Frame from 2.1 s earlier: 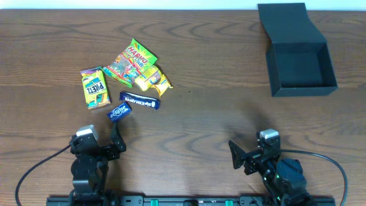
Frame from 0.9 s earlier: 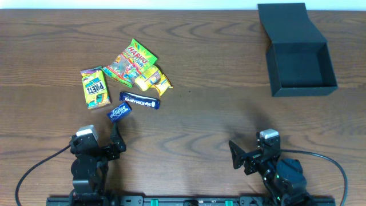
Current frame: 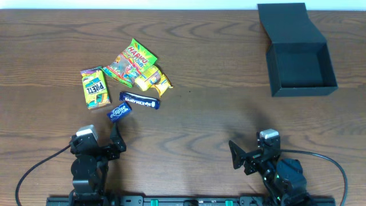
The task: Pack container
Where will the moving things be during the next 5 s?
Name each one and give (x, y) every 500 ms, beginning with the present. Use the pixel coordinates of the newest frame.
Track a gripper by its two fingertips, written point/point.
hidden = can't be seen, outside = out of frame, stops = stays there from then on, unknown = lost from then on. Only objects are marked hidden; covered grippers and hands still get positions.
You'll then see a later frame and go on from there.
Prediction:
black box with hinged lid: (297, 53) (297, 53) (297, 53) (297, 53) (297, 53) (296, 51) (279, 46) (233, 47) (213, 53) (206, 55) (202, 59)
right gripper: (230, 141)/(257, 133) (226, 140)/(250, 136) (226, 129)/(247, 124) (244, 91)/(272, 89) (268, 74)/(291, 76) (268, 78)/(281, 79) (249, 72)/(260, 72) (206, 77)/(217, 74) (183, 88)/(194, 84) (175, 95)/(186, 89) (170, 89)/(186, 83)

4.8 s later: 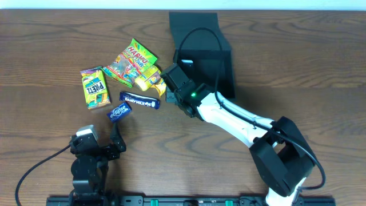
left gripper: (116, 122)/(91, 126) (116, 122)/(91, 126) (116, 122)/(91, 126) (116, 122)/(91, 126) (116, 122)/(91, 126) (116, 122)/(91, 126) (116, 122)/(91, 126) (117, 121)/(93, 125) (116, 101)/(89, 102) (117, 72)/(90, 70) (124, 58)/(97, 56)
right gripper: (172, 97)/(184, 91) (169, 80)/(189, 74) (217, 72)/(240, 72) (216, 76)/(237, 76) (216, 81)/(234, 80) (217, 85)/(235, 83) (225, 84)/(251, 82) (234, 99)/(264, 95) (239, 116)/(269, 110) (239, 120)/(270, 113) (238, 120)/(270, 113)

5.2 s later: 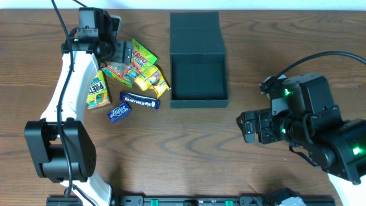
green Haribo bag: (130, 64) (130, 64) (130, 63) (131, 62) (133, 55) (136, 47) (138, 39) (182, 55) (205, 70) (208, 78) (207, 81)
left gripper: (127, 57)/(101, 54) (127, 64)/(104, 58) (125, 68)/(109, 62) (122, 70)/(115, 66) (124, 63)/(119, 61) (127, 55)/(121, 53) (130, 47)/(124, 46) (176, 62)/(171, 59) (203, 75)/(198, 72) (208, 80)/(203, 76) (212, 83)/(201, 75)

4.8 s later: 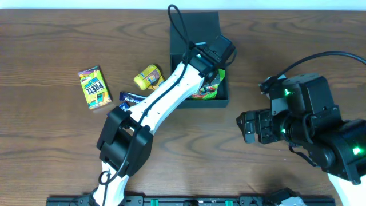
left gripper: (208, 80)/(203, 76) (219, 88)/(197, 74) (218, 87)/(198, 74) (218, 81)/(198, 69) (202, 71)/(185, 62) (200, 80)/(196, 78) (200, 84)/(196, 82) (187, 74)/(181, 70) (164, 77)/(151, 68) (146, 80)/(128, 67) (150, 82)/(132, 69)

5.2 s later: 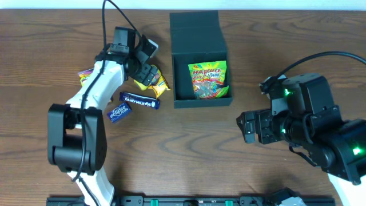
yellow candy bottle: (148, 77) (146, 77) (146, 78) (144, 75) (151, 63) (181, 82) (186, 84) stops
left gripper: (151, 83)/(133, 70) (152, 85)/(136, 73) (151, 86)/(136, 74) (150, 80)/(137, 72) (159, 64)/(144, 60) (189, 79)/(174, 76) (194, 83)/(179, 79) (197, 85)/(181, 82) (196, 88)/(179, 84) (192, 80)/(172, 75) (178, 76)/(159, 66)

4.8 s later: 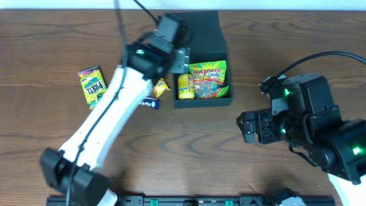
small yellow snack packet: (160, 87) (160, 87) (160, 87) hidden (159, 87) (158, 85) (157, 84) (156, 83) (156, 73) (162, 50) hidden
left gripper: (184, 69)/(163, 61) (170, 86)/(152, 74) (162, 96)/(147, 82) (163, 96)/(148, 82) (161, 94)/(146, 81) (160, 93)/(147, 80) (158, 90)/(148, 80) (156, 88)/(151, 82) (156, 78)/(151, 73) (162, 55)/(157, 52) (192, 64)/(186, 61)

